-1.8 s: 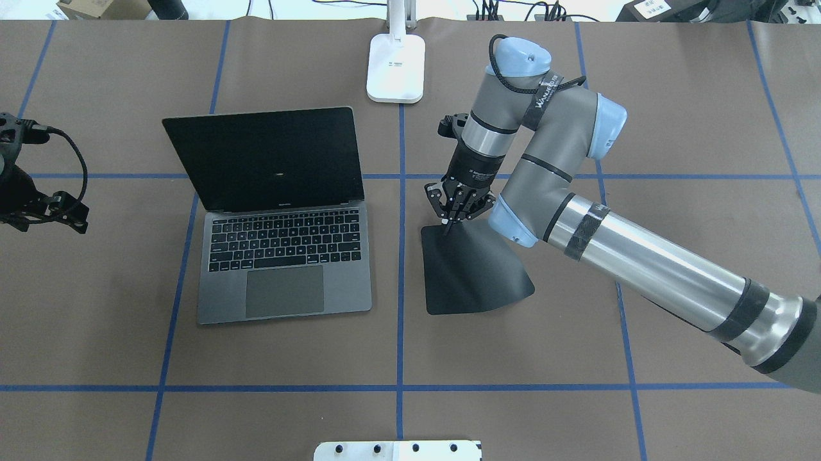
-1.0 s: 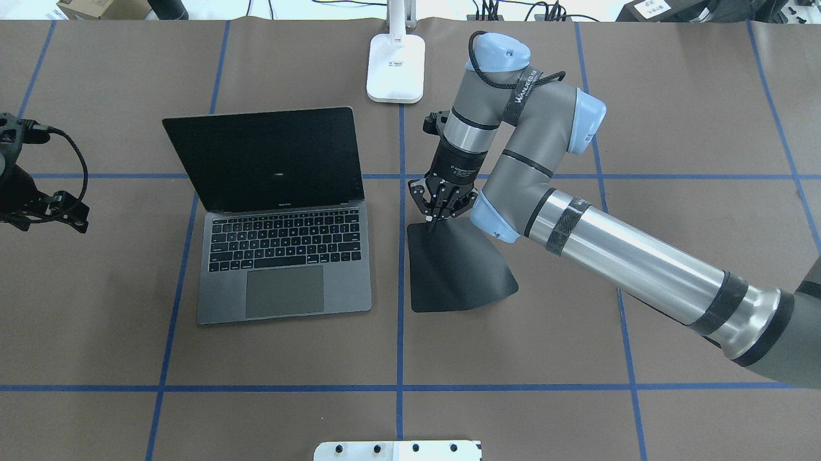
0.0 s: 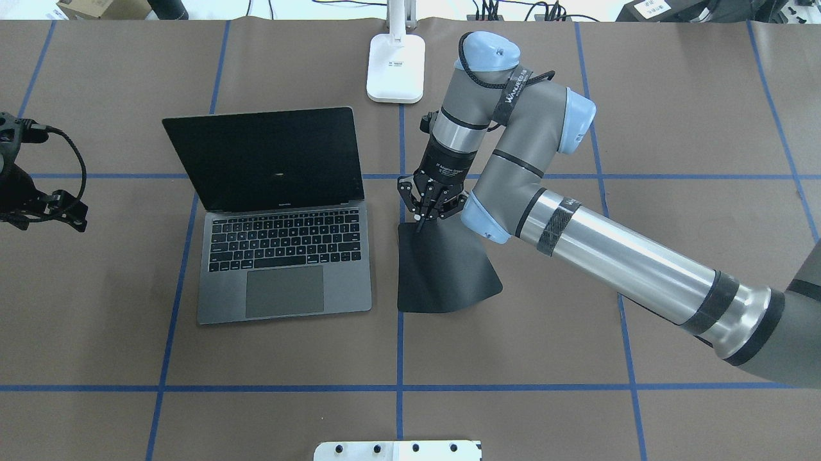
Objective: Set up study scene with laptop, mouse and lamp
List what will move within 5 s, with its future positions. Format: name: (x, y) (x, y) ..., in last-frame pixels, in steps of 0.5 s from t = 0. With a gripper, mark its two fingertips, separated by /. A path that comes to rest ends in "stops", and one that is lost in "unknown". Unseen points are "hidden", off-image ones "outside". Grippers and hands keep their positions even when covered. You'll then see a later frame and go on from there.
robot's left gripper: (28, 224)/(81, 227) (28, 224)/(82, 226) (29, 224)/(82, 226) (30, 223)/(83, 226) (31, 223)/(83, 226) (25, 218)/(77, 220) outside/(25, 258) outside outside outside outside
robot's right gripper: (419, 229)/(420, 229) (424, 230)/(424, 230) (416, 229)/(425, 230) (401, 218)/(442, 225) (399, 201)/(443, 207) (421, 173)/(465, 181) (492, 146)/(535, 158) (557, 128)/(600, 141) (589, 134)/(632, 143) (594, 144)/(637, 152) (596, 147)/(639, 154)

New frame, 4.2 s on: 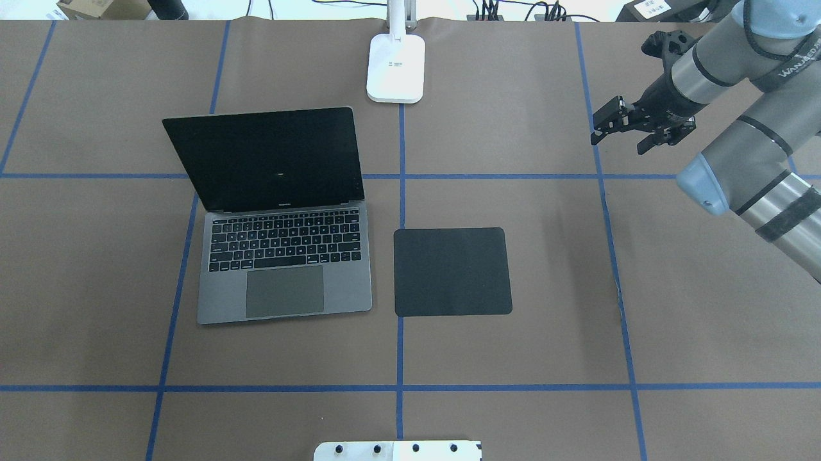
robot's right gripper: (593, 141)/(636, 150) (595, 144)/(638, 152) (596, 150)/(639, 157) (599, 157)/(642, 163) (598, 158)/(641, 164) (593, 165)/(637, 170) (593, 167)/(637, 171) (594, 171)/(639, 176) stops

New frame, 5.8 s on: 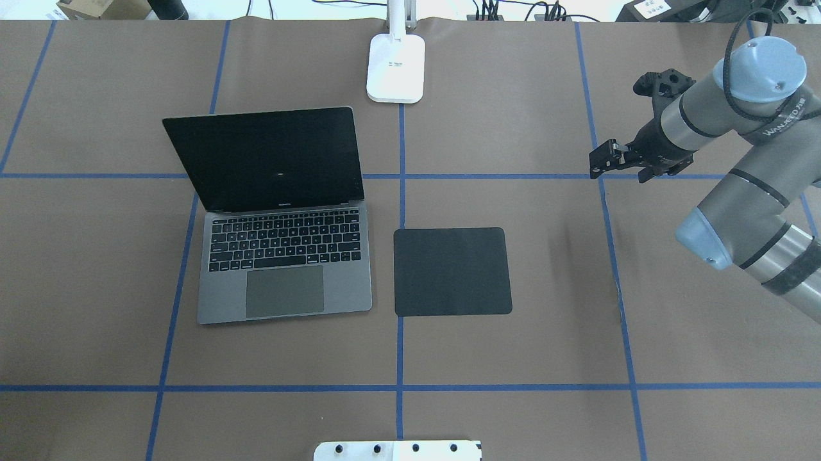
white computer mouse: hidden hidden hidden hidden hidden hidden (155, 455) (196, 439) (269, 398) (339, 349) (394, 309)
robot's left gripper: outside outside outside outside outside outside outside outside/(214, 453) (251, 418)/(292, 405) (326, 358)/(363, 346) (377, 318)/(413, 309)
robot's right gripper: (593, 175)/(637, 178) (595, 177)/(640, 181) (594, 180)/(638, 183) (592, 183)/(636, 186) (590, 189)/(634, 192) (589, 195)/(633, 197) (590, 197)/(633, 199) (591, 198)/(634, 200) (594, 199)/(638, 201) (610, 188)/(654, 191) (647, 166)/(693, 171)

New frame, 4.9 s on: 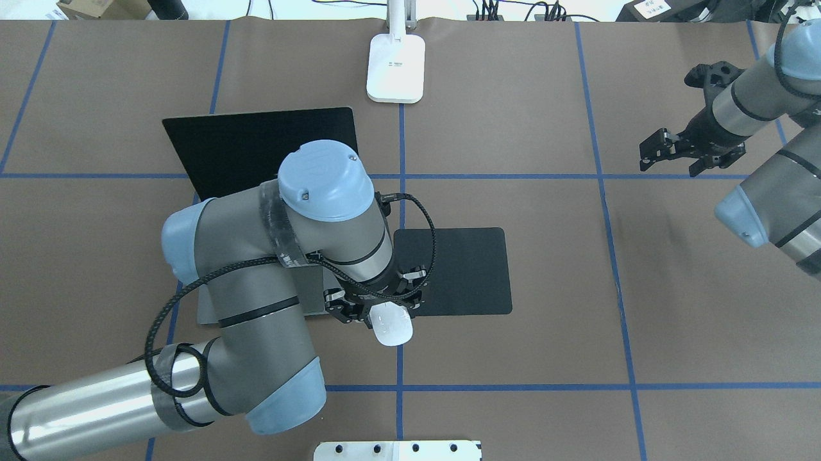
white computer mouse: (389, 314) (423, 282) (434, 265) (442, 253) (444, 254) stops
robot's left gripper: (371, 322)/(407, 313) (409, 289)/(443, 284) (412, 269)/(445, 267) (424, 260)/(455, 260) (428, 262)/(459, 261) (428, 268)/(458, 268) (426, 269)/(463, 269) (420, 247)/(468, 246) (352, 238)/(402, 236) (238, 218)/(288, 223) (102, 180)/(153, 194)
robot's right gripper: (642, 168)/(687, 173) (691, 161)/(737, 163) (721, 163)/(768, 165) (725, 164)/(772, 166) (726, 166)/(773, 168) (726, 166)/(773, 168) (726, 166)/(773, 168) (729, 163)/(777, 165) (748, 146)/(798, 152) (774, 147)/outside (820, 158)/outside

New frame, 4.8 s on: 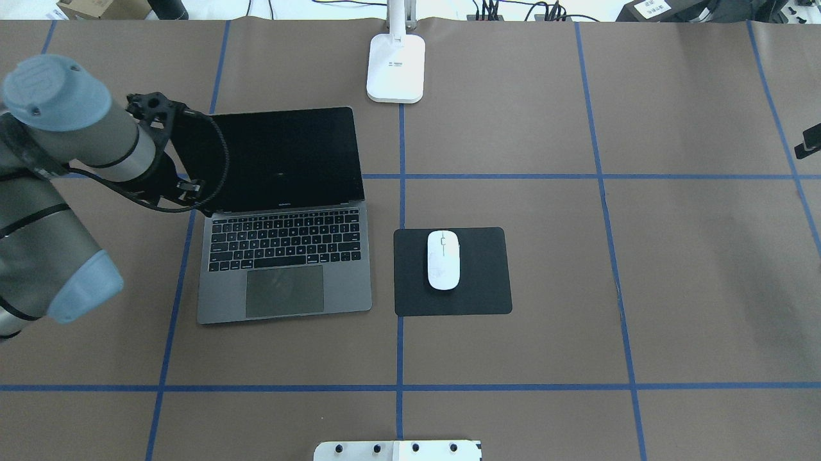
robot's left gripper: (158, 199)/(208, 210) (23, 153)/(74, 169) outside outside outside outside outside outside stops
robot's right gripper: (799, 154)/outside outside outside outside outside outside outside outside stops

